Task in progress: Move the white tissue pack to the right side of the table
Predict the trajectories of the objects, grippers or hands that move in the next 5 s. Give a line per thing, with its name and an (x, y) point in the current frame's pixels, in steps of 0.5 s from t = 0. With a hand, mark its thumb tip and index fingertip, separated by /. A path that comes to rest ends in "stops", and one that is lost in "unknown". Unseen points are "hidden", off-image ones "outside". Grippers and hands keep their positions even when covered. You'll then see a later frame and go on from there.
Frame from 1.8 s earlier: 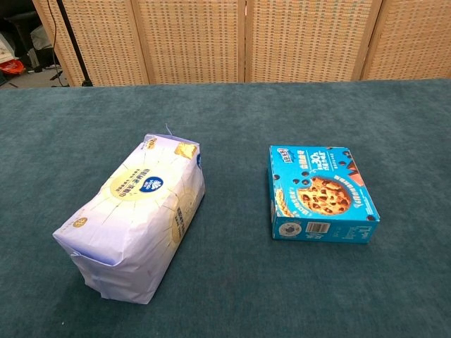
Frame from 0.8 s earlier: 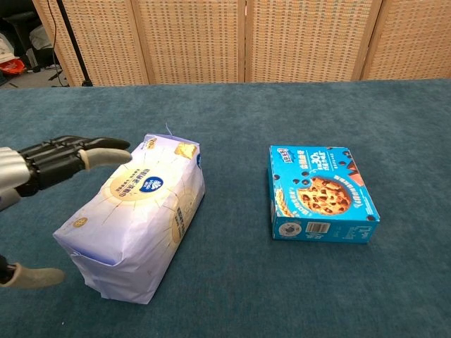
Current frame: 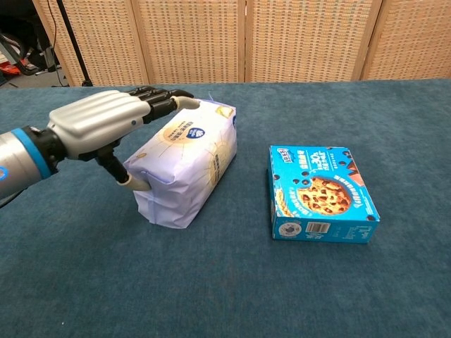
white and lavender tissue pack: (185, 162) (210, 134) (228, 119) (242, 111) (242, 111) (242, 111) (242, 111) (242, 111) (242, 111) (261, 111) (307, 109)
left robot hand: (149, 187)/(199, 105) (173, 149)/(212, 77) (193, 124)/(227, 57) (199, 106)/(226, 39) (150, 87)/(174, 12) outside outside outside outside outside outside
right robot hand: outside outside outside outside outside outside (317, 10)/(276, 16) (245, 38)/(221, 54) (213, 71)/(200, 93) (235, 71)/(228, 93) (283, 64)/(278, 87)

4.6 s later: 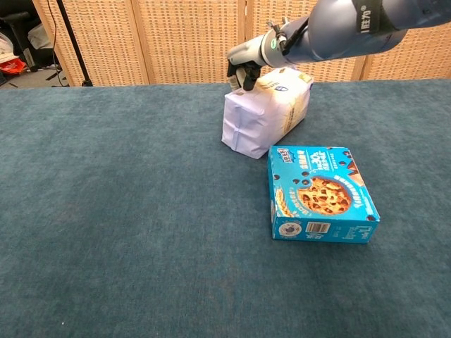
white and lavender tissue pack: (266, 111) (317, 108) (357, 113) (380, 125) (394, 132) (399, 133) (399, 133) (399, 133) (399, 134) (403, 139) (414, 152)
right robot hand: (240, 70)/(235, 92) (294, 63)/(288, 85) (333, 68)/(328, 92) (351, 81)/(348, 110) (365, 91)/(366, 123) (361, 46)/(343, 77) (368, 6)/(340, 33) (381, 26)/(359, 49) (385, 61)/(369, 82) (384, 69)/(369, 88) (396, 78)/(379, 99)

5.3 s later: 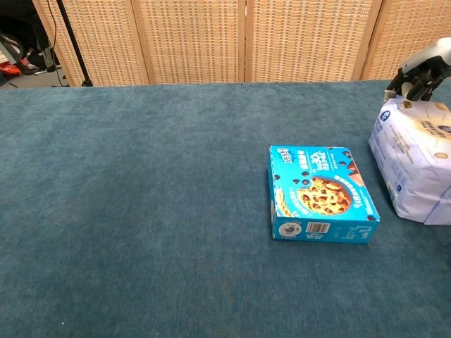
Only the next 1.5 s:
white and lavender tissue pack: (422, 161) (435, 178) (443, 188) (443, 189)
right robot hand: (407, 84)/(388, 106) (419, 94)/(397, 118) (404, 89)/(377, 90) outside

